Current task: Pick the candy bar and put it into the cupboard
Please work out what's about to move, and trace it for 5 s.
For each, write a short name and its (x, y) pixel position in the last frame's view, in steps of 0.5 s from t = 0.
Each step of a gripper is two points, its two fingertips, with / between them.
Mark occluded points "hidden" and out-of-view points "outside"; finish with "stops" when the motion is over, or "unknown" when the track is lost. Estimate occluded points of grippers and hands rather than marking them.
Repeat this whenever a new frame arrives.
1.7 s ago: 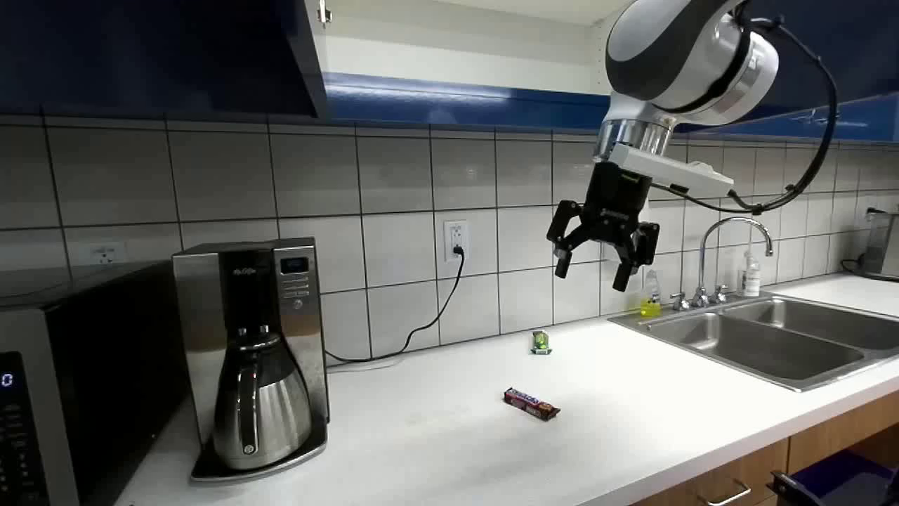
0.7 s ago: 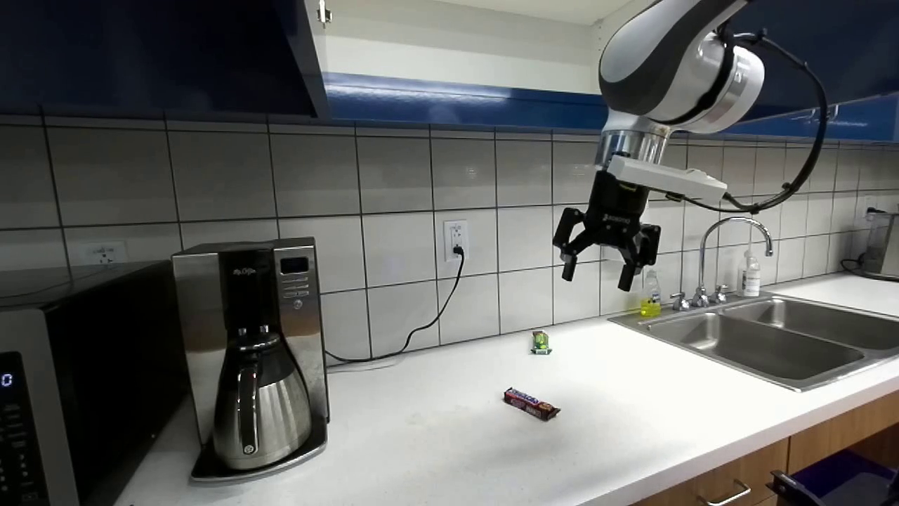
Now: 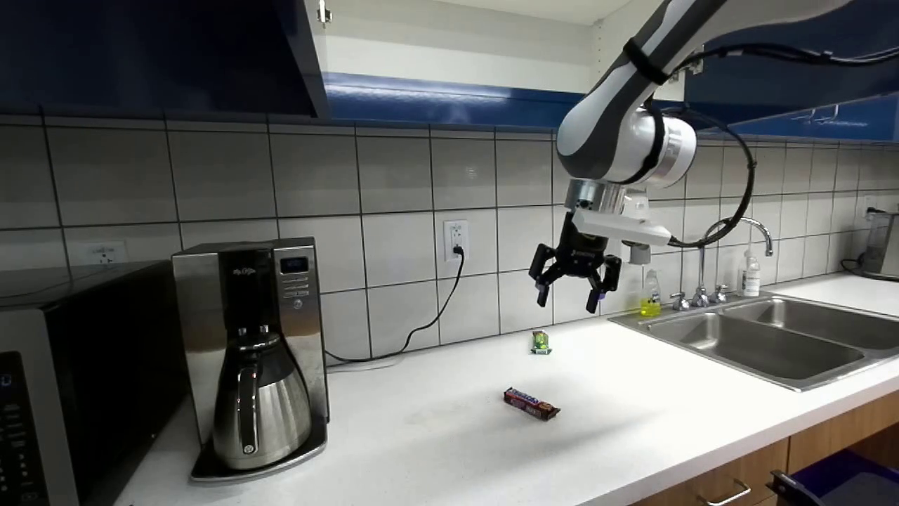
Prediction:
gripper: (588, 311)/(544, 306) (568, 326)/(528, 324) (563, 354)/(524, 354) (555, 375)/(518, 378) (554, 376)/(517, 380) (555, 376)/(518, 380) (560, 374)/(526, 382) (547, 374)/(517, 384) (546, 377)/(519, 390) (544, 381)/(518, 396) (543, 387)/(517, 402)

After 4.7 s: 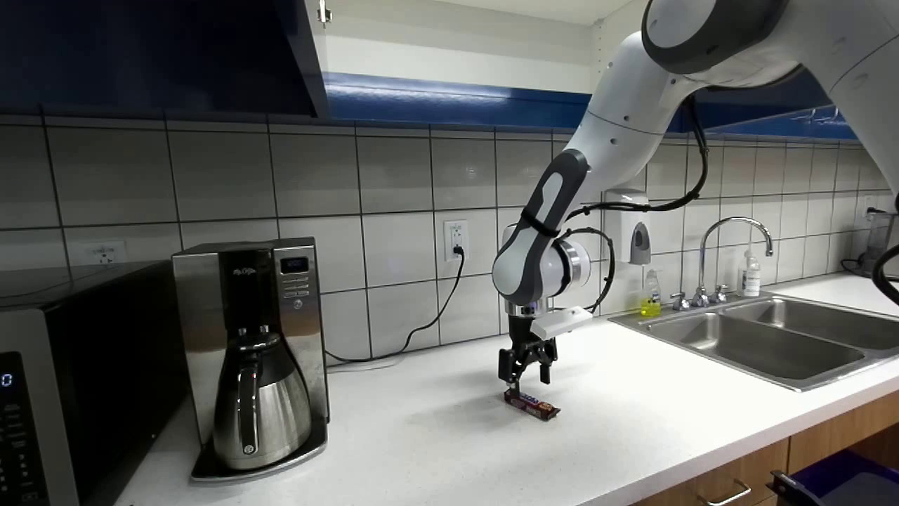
brown Snickers candy bar: (531, 403) (531, 403) (531, 403) (531, 403) (531, 403) (533, 404) (534, 405) (528, 401) (525, 390) (538, 380) (550, 366)
gripper: (543, 383)/(517, 398) (542, 388)/(516, 403) (541, 387)/(516, 403) (543, 385)/(519, 402) (542, 386)/(518, 404) (541, 393)/(524, 407) (535, 404)/(530, 409) (531, 404)/(526, 408) (521, 388)/(515, 391) (533, 382)/(526, 385) (551, 369)/(544, 371)

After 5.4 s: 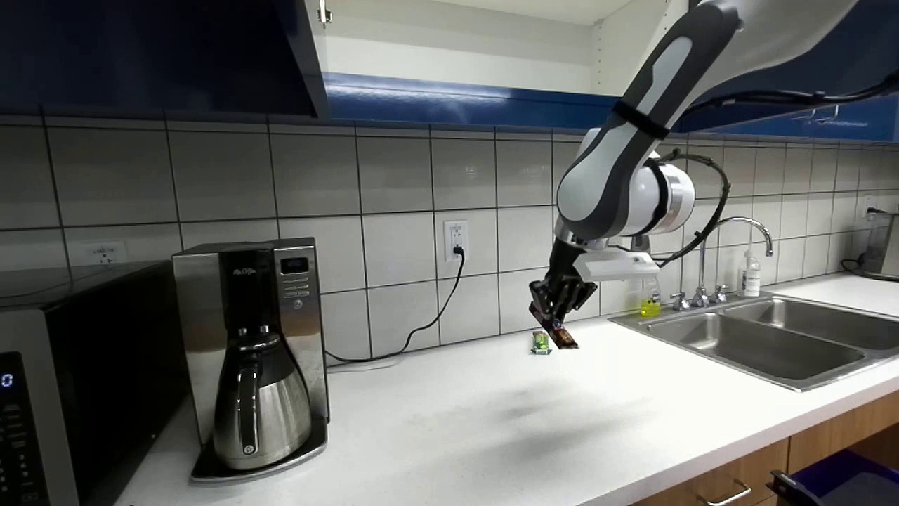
brown Snickers candy bar: (553, 326) (549, 264) (551, 221) (552, 173) (548, 119) (540, 83) (527, 60) (514, 52) (502, 55) (492, 61) (487, 72)
gripper: (554, 328)/(546, 330) (551, 266)/(543, 266) (552, 219)/(543, 219) (555, 177)/(546, 175) (550, 123)/(541, 120) (543, 85)/(534, 82) (531, 64)/(522, 61) (517, 52)/(509, 49) (503, 63)/(495, 60) (495, 63)/(487, 60) (492, 74)/(484, 71)

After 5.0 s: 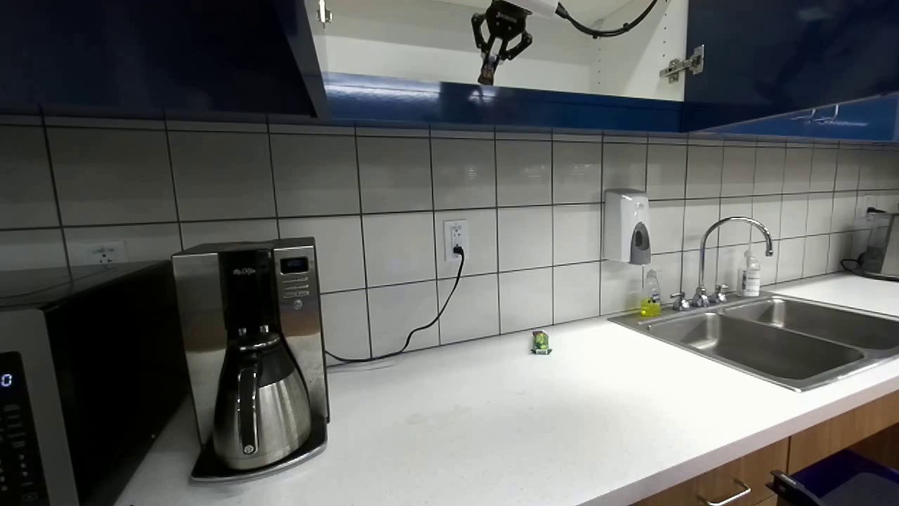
gripper: (492, 74)/(484, 71) (489, 85)/(482, 82) (497, 97)/(473, 90) (510, 98)/(475, 88) (513, 94)/(478, 83) (517, 83)/(480, 73) (522, 77)/(484, 68) (535, 68)/(495, 59) (551, 73)/(509, 65) (558, 112)/(513, 100) (568, 170)/(524, 163)

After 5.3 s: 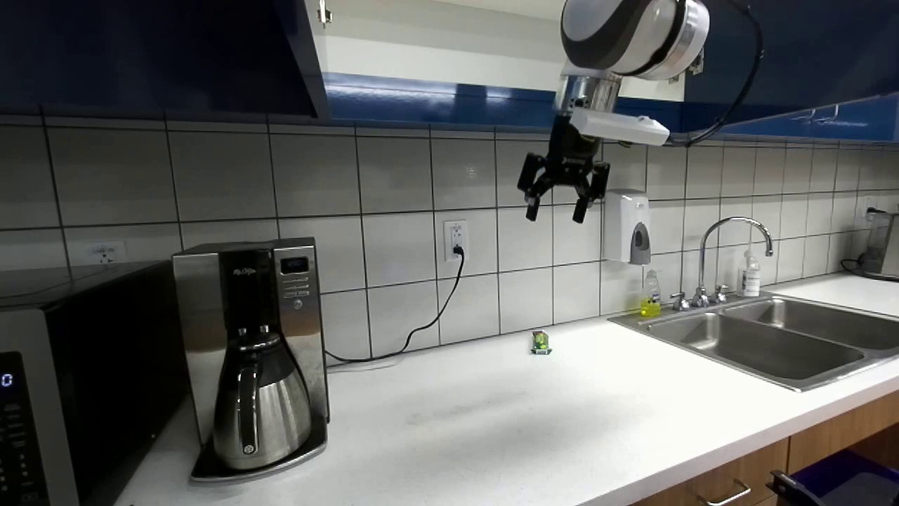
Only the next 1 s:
gripper: (575, 220)/(533, 220) (572, 286)/(535, 292) (571, 333)/(533, 338)

